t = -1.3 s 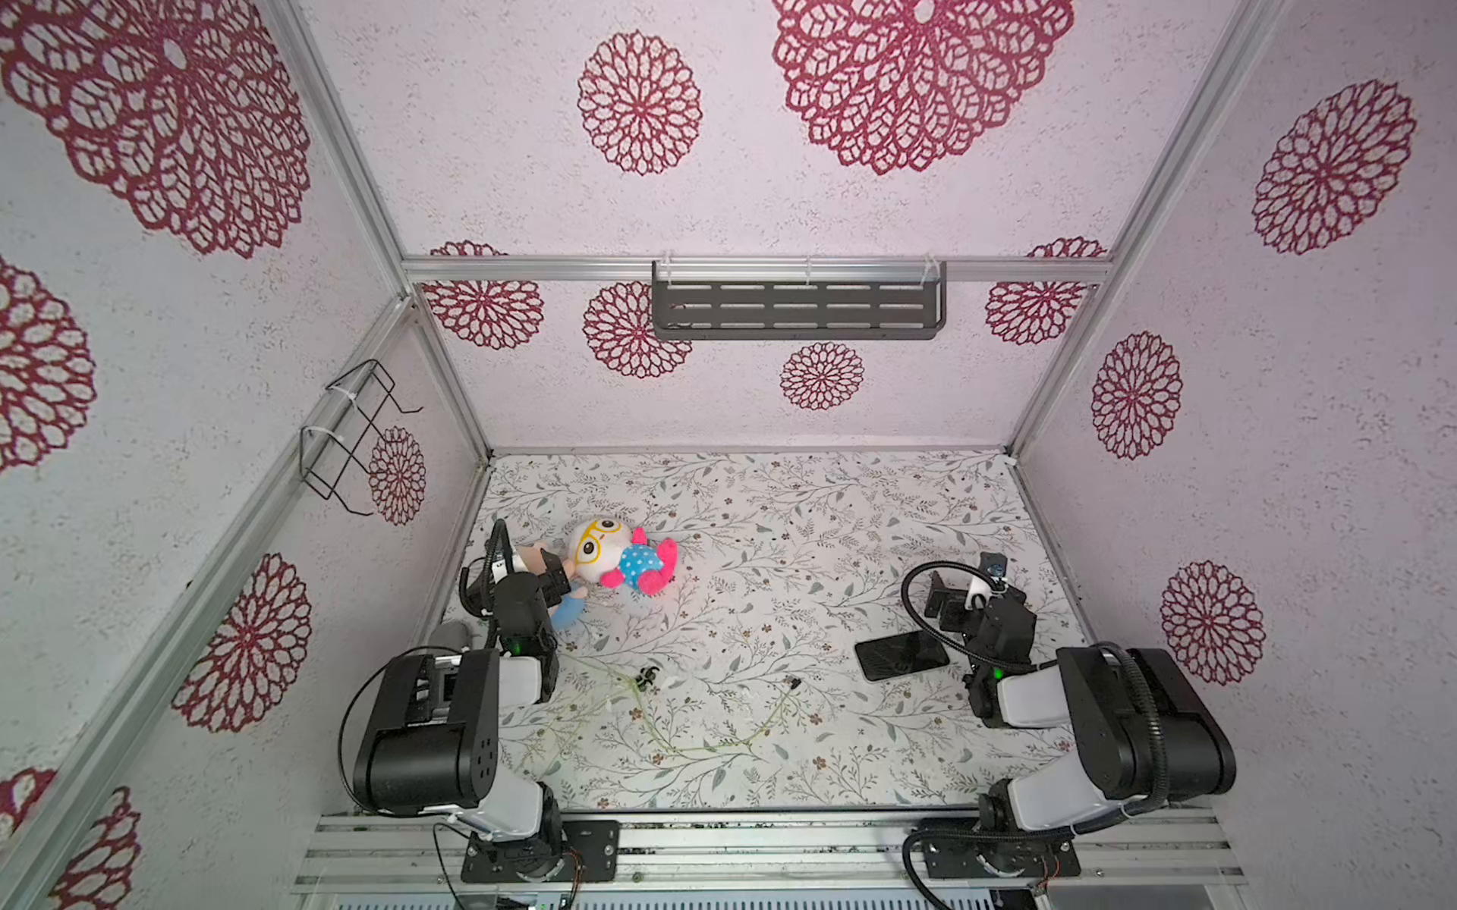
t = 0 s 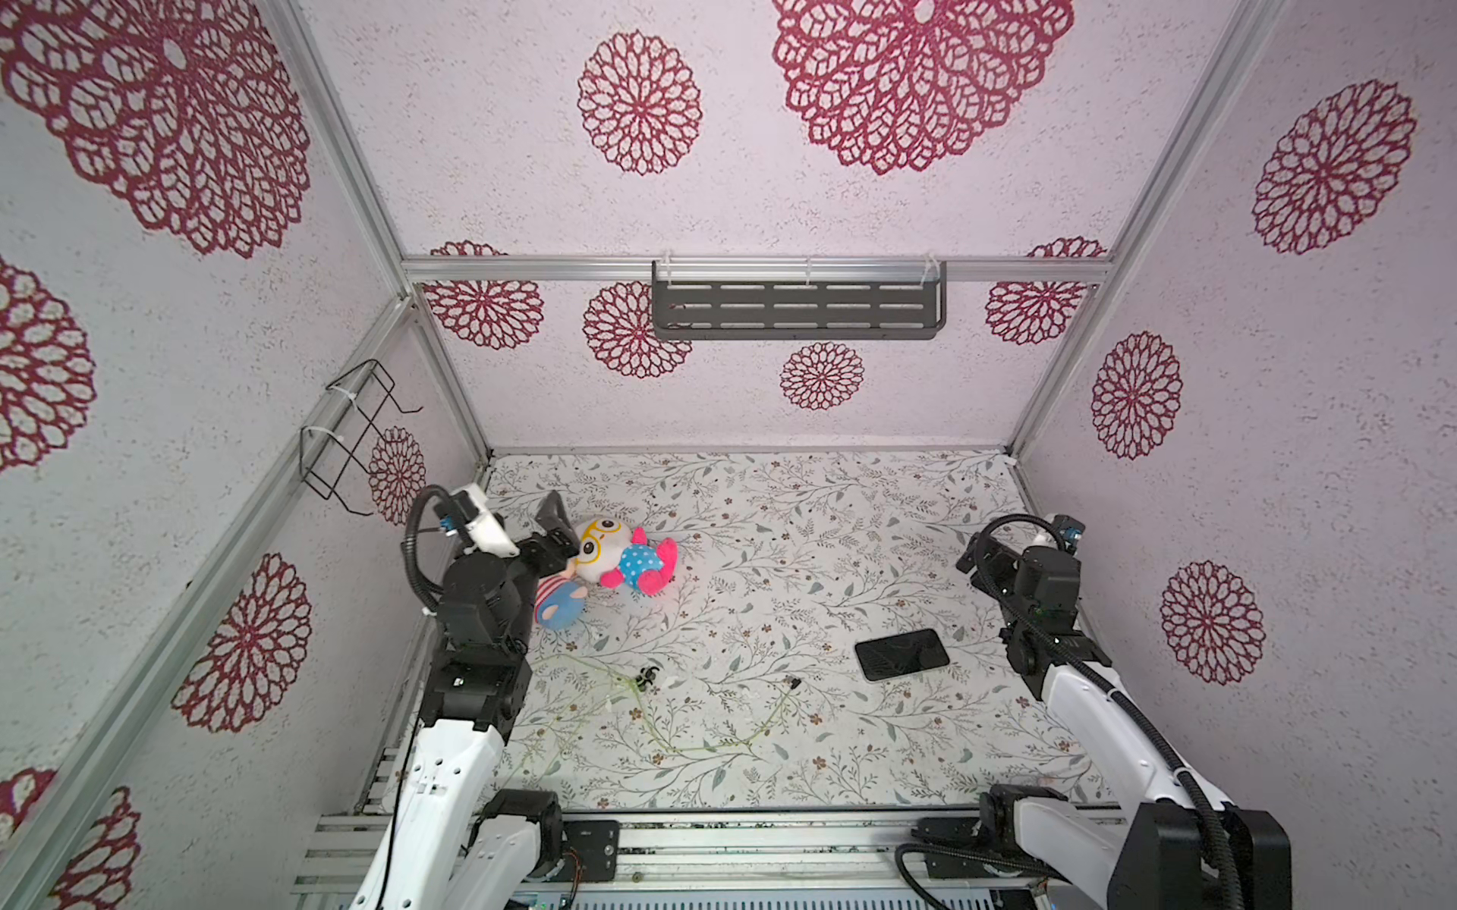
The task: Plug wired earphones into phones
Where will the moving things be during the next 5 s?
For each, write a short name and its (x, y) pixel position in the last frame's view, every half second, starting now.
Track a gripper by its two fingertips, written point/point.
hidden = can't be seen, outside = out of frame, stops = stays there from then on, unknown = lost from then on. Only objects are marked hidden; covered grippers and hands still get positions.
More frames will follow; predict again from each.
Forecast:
robot's left gripper: (507, 518)/(561, 496) (757, 636)/(786, 650) (790, 682)/(807, 696) (775, 688)/(789, 698) (787, 691)/(791, 694) (785, 694)/(786, 695) (778, 645)/(779, 646) (784, 637)/(785, 638) (779, 658)/(779, 659) stops
robot's right gripper: (977, 536)/(1027, 567) (957, 586)/(1007, 618) (961, 604)/(1012, 637) (961, 608)/(1010, 642) (959, 614)/(1009, 648) (944, 608)/(993, 636) (868, 579)/(895, 565) (819, 630)/(828, 575) (809, 668)/(805, 621) (794, 670)/(789, 638) (789, 665)/(787, 652)

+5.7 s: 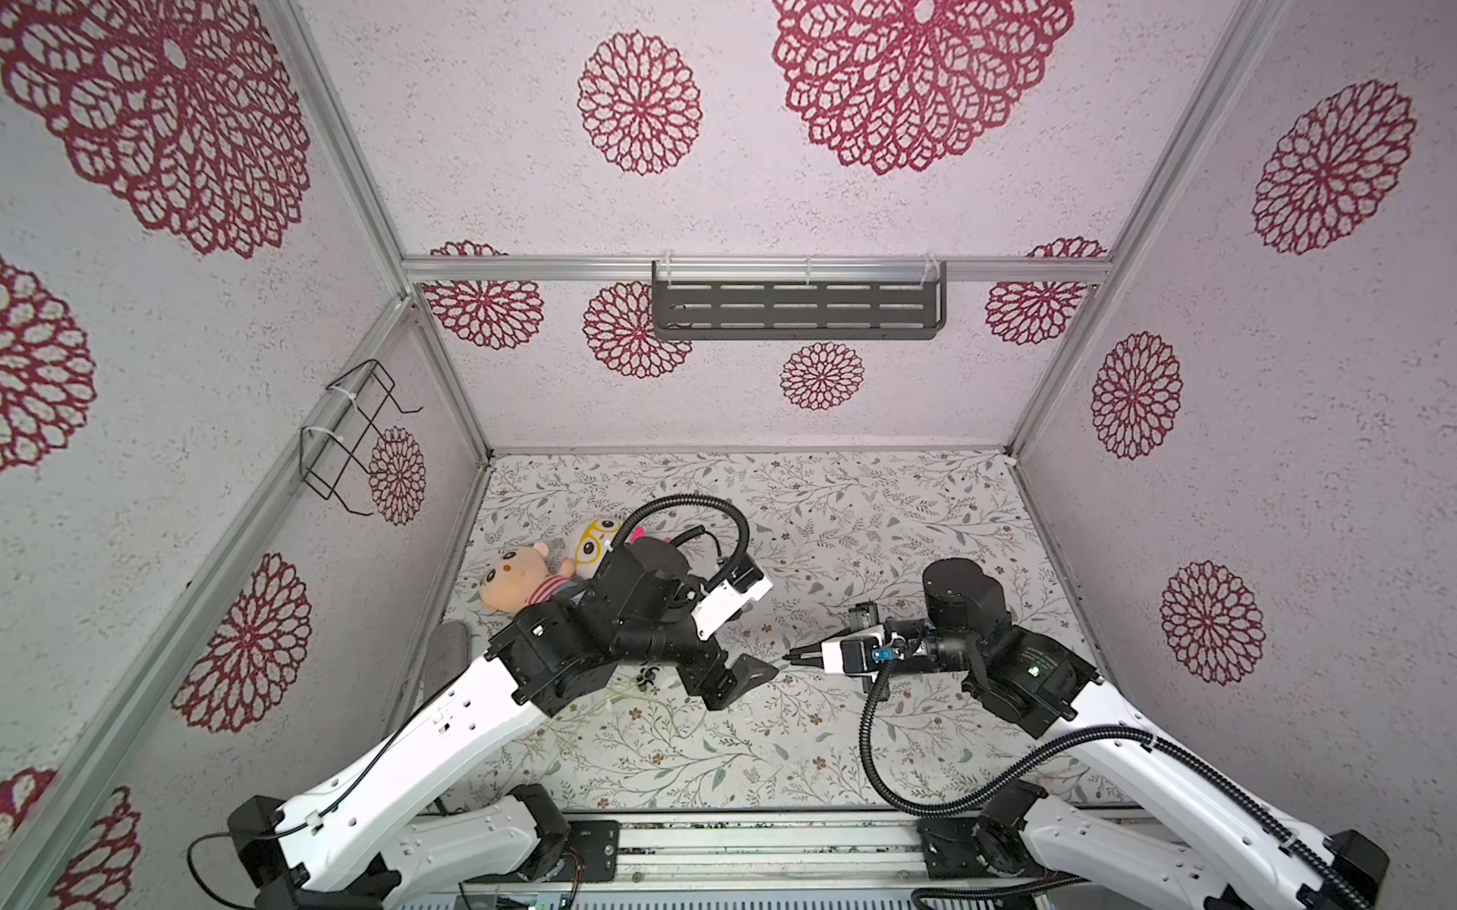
robot's left gripper: (742, 618)/(775, 675) (772, 637)/(782, 675) (793, 650)/(796, 665) (797, 662)/(797, 665) (796, 661)/(797, 664) (793, 648)/(801, 687) (807, 650)/(814, 692) (805, 663)/(810, 690) (807, 671)/(809, 684) (808, 672)/(811, 686) (808, 656)/(810, 663)
robot's right gripper: (791, 660)/(791, 654) (801, 661)/(801, 656) (803, 662)/(803, 656) (807, 670)/(808, 649) (808, 667)/(808, 656) (807, 662)/(807, 660) (810, 670)/(810, 668) (810, 672)/(810, 670) (810, 674)/(810, 672) (810, 677)/(810, 675) (814, 690)/(815, 642)

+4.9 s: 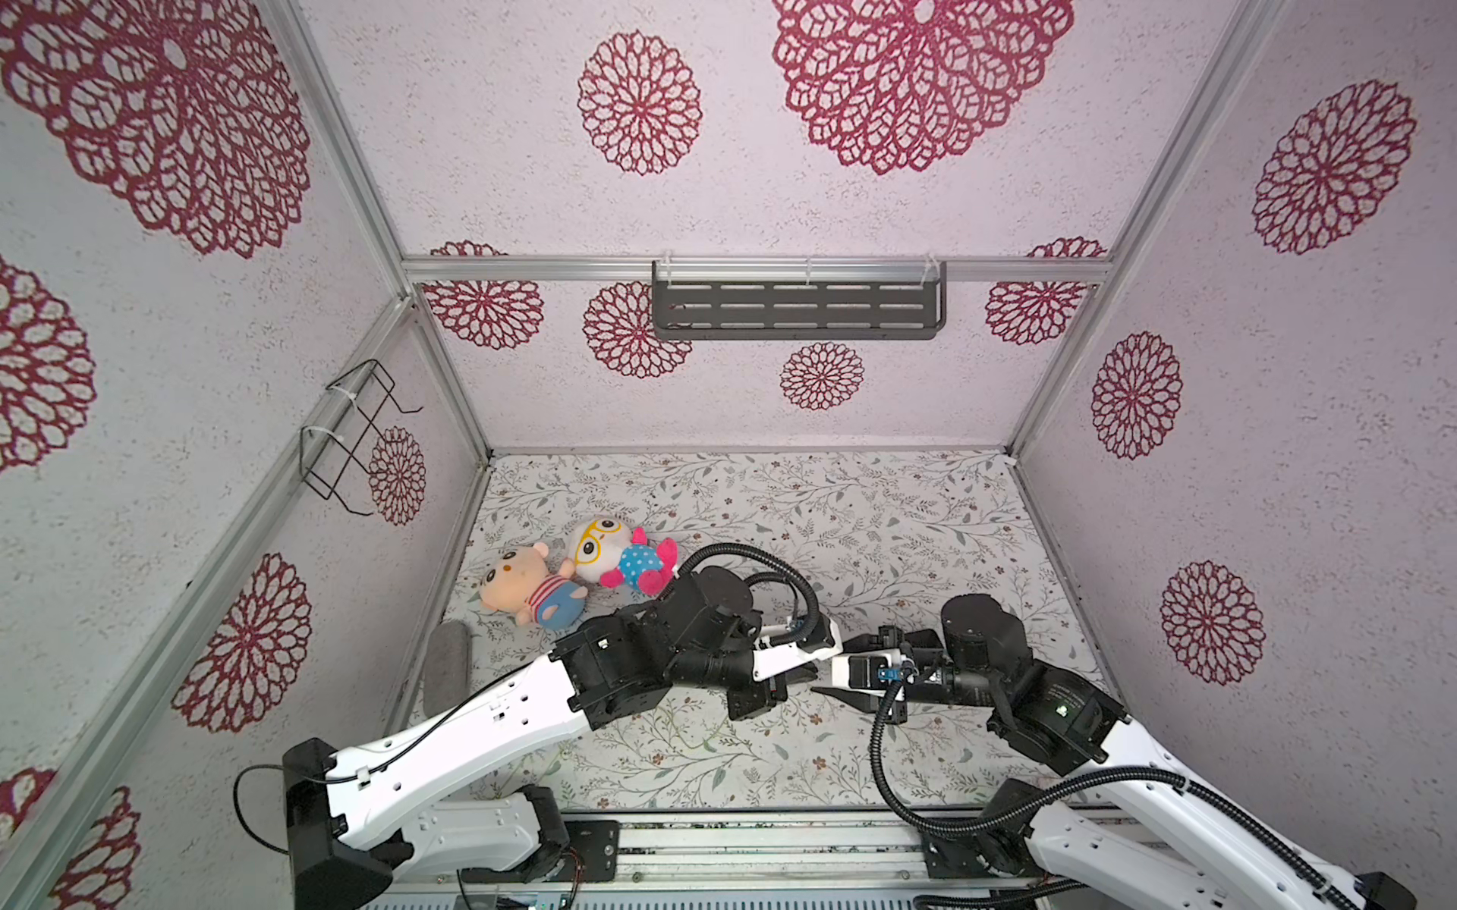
black smartphone: (902, 653) (902, 653) (902, 653) (902, 653) (902, 653) (902, 653) (902, 653) (896, 635) (881, 611) (862, 601) (850, 599)
robot's left gripper: (811, 668)/(812, 675) (762, 580)/(765, 581) (752, 572)/(755, 572) (750, 573)/(753, 573) (749, 574)/(752, 574) (750, 574)/(753, 575) (751, 577)/(754, 577) (749, 579)/(753, 579) (763, 572)/(766, 572) (791, 578)/(794, 578) (796, 581)/(800, 581)
robot's right gripper: (812, 687)/(812, 655) (857, 689)/(852, 631) (904, 681)/(893, 624) (904, 676)/(890, 623) (906, 681)/(894, 630) (908, 678)/(897, 632) (908, 675)/(897, 637) (896, 653)/(893, 612) (875, 639)/(886, 597) (849, 623)/(866, 581) (836, 618)/(853, 575)

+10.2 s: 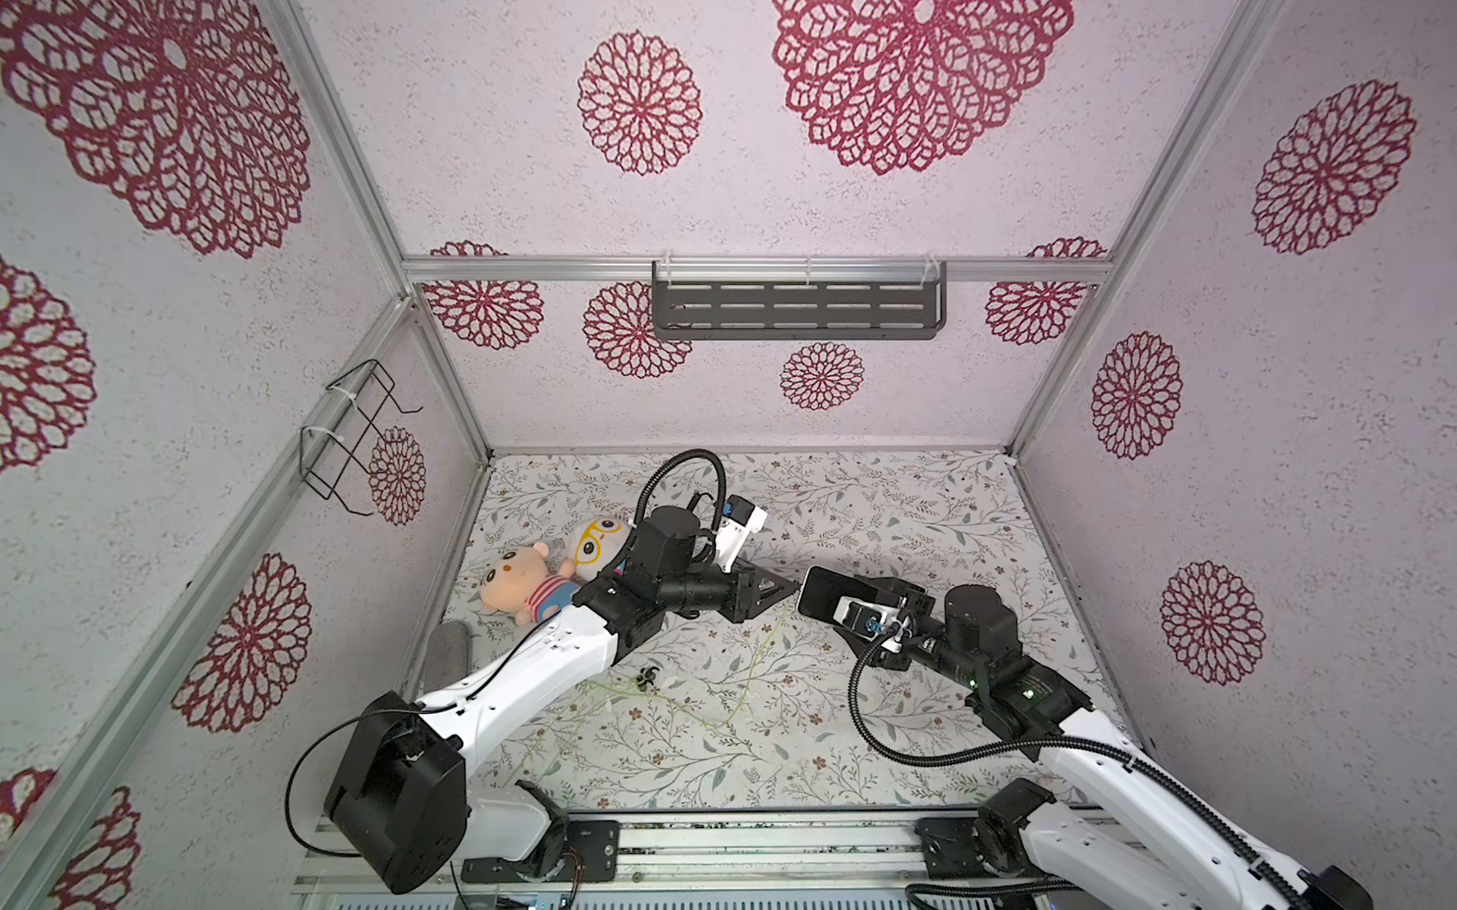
black smartphone: (842, 601) (840, 601) (838, 602) (838, 620) (847, 644) stops
robot's left gripper: (786, 585)/(793, 589) (791, 588)/(794, 589) (795, 590)/(798, 591) (711, 542)/(754, 555) (637, 526)/(695, 529) (628, 526)/(685, 527) (613, 527)/(672, 527) (583, 531)/(645, 532) (501, 563)/(562, 547) (489, 587)/(547, 566) (497, 582)/(553, 564)
robot's right gripper: (838, 624)/(856, 579) (834, 625)/(852, 580) (835, 626)/(852, 581) (831, 637)/(843, 593) (848, 663)/(851, 622) (856, 666)/(859, 627) (848, 667)/(852, 614) (845, 631)/(865, 575) (936, 560)/(1003, 563) (953, 590)/(1015, 603) (952, 577)/(1013, 588)

